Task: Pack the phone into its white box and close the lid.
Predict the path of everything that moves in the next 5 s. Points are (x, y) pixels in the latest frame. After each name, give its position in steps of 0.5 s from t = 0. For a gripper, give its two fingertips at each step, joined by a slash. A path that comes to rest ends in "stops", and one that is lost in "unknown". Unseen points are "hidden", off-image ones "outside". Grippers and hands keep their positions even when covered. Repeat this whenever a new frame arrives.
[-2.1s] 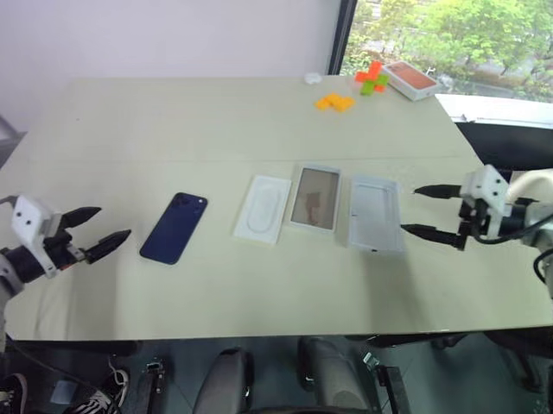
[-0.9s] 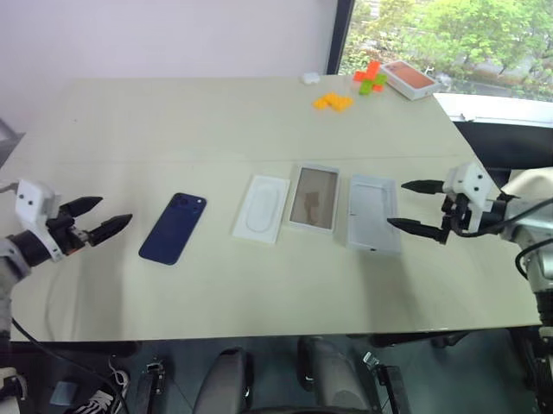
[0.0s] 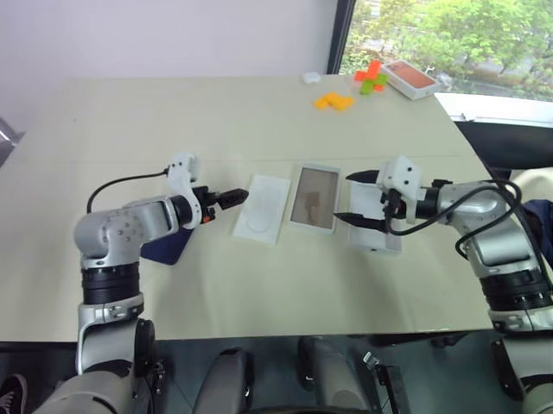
white insert tray: (263, 210) (263, 210) (268, 200) (279, 182) (280, 168) (247, 169) (238, 166) (234, 161) (244, 175) (256, 193) (265, 210)
white box base with brown interior: (315, 198) (315, 198) (315, 198) (315, 198) (315, 198) (316, 198) (312, 200) (287, 212) (277, 217) (271, 219) (267, 221)
left gripper: (242, 192)/(249, 193) (262, 196)/(265, 198) (265, 188)/(267, 191) (270, 174)/(271, 178) (267, 164)/(266, 168) (235, 165)/(233, 170) (226, 163)/(224, 167) (222, 158)/(220, 163) (232, 172)/(231, 178) (243, 188)/(244, 197) (253, 206)/(257, 216)
right gripper: (346, 178)/(333, 214) (352, 191)/(342, 228) (347, 188)/(337, 226) (348, 187)/(338, 225) (342, 189)/(332, 225) (315, 200)/(305, 229) (307, 225)/(303, 232) (286, 246)/(282, 252) (298, 230)/(295, 242) (318, 207)/(314, 227) (329, 193)/(325, 217)

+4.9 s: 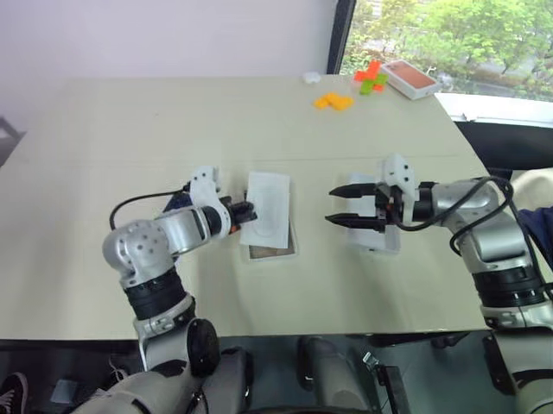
white insert tray: (265, 210) (264, 213) (264, 217) (267, 216) (267, 218) (271, 218) (269, 219) (269, 221) stops
left gripper: (253, 205)/(257, 216) (252, 209)/(260, 219) (250, 215)/(260, 224) (270, 209)/(270, 213) (260, 191)/(262, 195) (192, 185)/(219, 213) (180, 168)/(209, 198) (176, 162)/(207, 193) (175, 160)/(206, 189) (175, 166)/(205, 195) (161, 169)/(191, 193)
right gripper: (328, 192)/(325, 217) (331, 193)/(327, 217) (333, 192)/(328, 216) (331, 191)/(327, 216) (326, 177)/(319, 200) (273, 197)/(274, 198) (269, 227)/(269, 230) (266, 236)/(266, 239) (251, 218)/(252, 221) (262, 191)/(263, 194) (267, 166)/(268, 167)

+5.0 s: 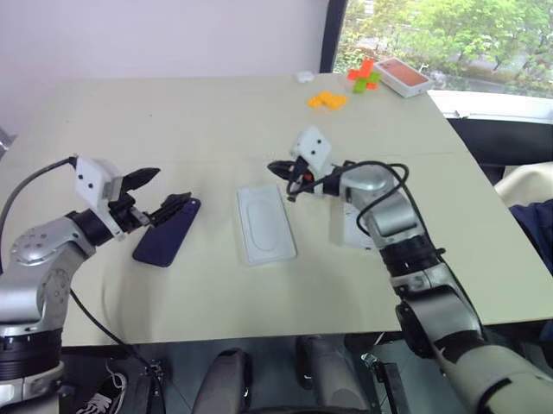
dark blue phone: (165, 231) (165, 231) (172, 233) (180, 236) (188, 239) (193, 240) (199, 240) (205, 238) (209, 239) stops
left gripper: (161, 169)/(191, 193) (136, 194)/(164, 205) (149, 210)/(166, 215) (168, 219)/(174, 224) (188, 228)/(181, 232) (191, 228)/(183, 234) (195, 227)/(185, 234) (195, 223)/(186, 234) (200, 226)/(190, 237) (204, 228)/(194, 241) (206, 223)/(195, 236)
right gripper: (267, 166)/(268, 167) (258, 191)/(258, 194) (246, 202)/(247, 204) (238, 213)/(238, 215) (230, 223)/(230, 227) (223, 227)/(223, 231) stops

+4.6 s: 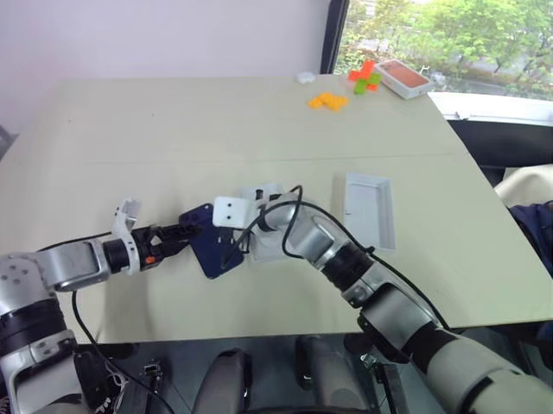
left gripper: (202, 228)/(191, 241) (207, 222)/(196, 235) (212, 216)/(202, 229) (213, 223)/(205, 232) (208, 234)/(204, 239) (191, 224)/(187, 230) (189, 227)/(183, 238) (191, 231)/(182, 246) (197, 231)/(189, 245) (208, 229)/(197, 242) (216, 223)/(203, 236)
right gripper: (220, 227)/(220, 231) (221, 227)/(221, 232) (221, 228)/(221, 232) (221, 228)/(221, 232) (219, 219)/(218, 225) (218, 182)/(211, 198) (229, 186)/(219, 212) (223, 206)/(223, 209) (229, 221)/(229, 226) (233, 228)/(233, 233) (238, 228)/(238, 233)

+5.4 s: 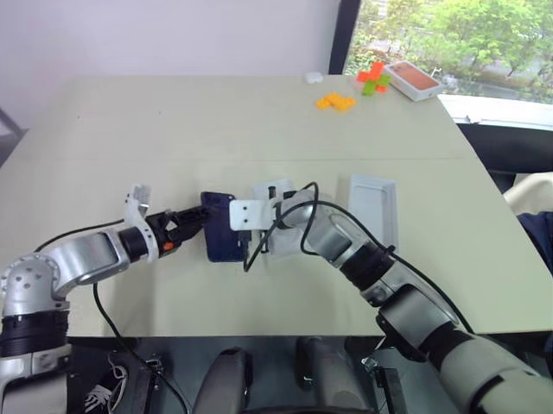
dark blue phone: (224, 228) (218, 233) (218, 231) (215, 230) (201, 224) (194, 215) (196, 210) (198, 206) (213, 203) (231, 208) (244, 214)
white insert tray: (284, 218) (282, 218) (282, 218) (282, 218) (283, 218) (276, 218) (267, 216) (259, 216) (259, 220) stops
white box base with brown interior: (284, 220) (282, 220) (282, 220) (282, 220) (283, 220) (276, 220) (267, 218) (259, 218) (259, 221) stops
left gripper: (215, 209)/(206, 223) (225, 228)/(213, 243) (220, 234)/(213, 244) (212, 238)/(209, 244) (196, 235)/(193, 241) (187, 227)/(184, 233) (189, 223)/(187, 229) (192, 219)/(189, 225) (205, 215)/(203, 221) (223, 216)/(220, 221) (237, 220)/(231, 225)
right gripper: (241, 226)/(241, 231) (239, 228)/(239, 233) (239, 228)/(239, 233) (234, 221)/(234, 226) (230, 203)/(231, 214) (278, 231)/(281, 266) (265, 235)/(264, 258) (252, 241)/(249, 253) (278, 220)/(273, 246) (307, 215)/(300, 246) (314, 214)/(306, 244)

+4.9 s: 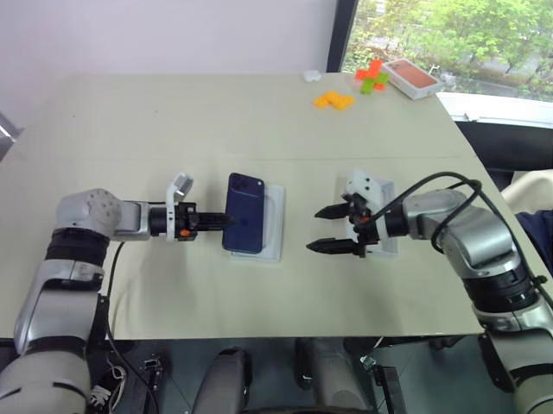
dark blue phone: (244, 213) (245, 219) (256, 220) (270, 221) (271, 221) (271, 222) (271, 222) (271, 222) (271, 222) (277, 223) (287, 225)
white insert tray: (258, 223) (258, 223) (266, 222) (275, 222) (273, 222) (272, 222) (272, 222) (272, 222) (272, 222) (278, 223) (288, 226)
white box base with brown interior: (258, 223) (258, 223) (266, 223) (275, 223) (273, 223) (272, 223) (272, 223) (272, 223) (272, 223) (278, 224) (288, 227)
left gripper: (235, 220)/(232, 223) (245, 221)/(229, 233) (250, 220)/(237, 230) (260, 223)/(248, 229) (248, 215)/(242, 219) (231, 198)/(226, 202) (225, 191)/(220, 196) (222, 197)/(218, 202) (219, 203)/(216, 207) (236, 216)/(234, 219) (260, 229)/(258, 231)
right gripper: (314, 216)/(306, 246) (314, 207)/(305, 239) (310, 205)/(301, 236) (305, 203)/(296, 234) (307, 201)/(298, 232) (317, 177)/(306, 204) (328, 171)/(320, 193) (321, 186)/(320, 202) (314, 201)/(320, 210) (313, 215)/(319, 223) (314, 231)/(317, 238)

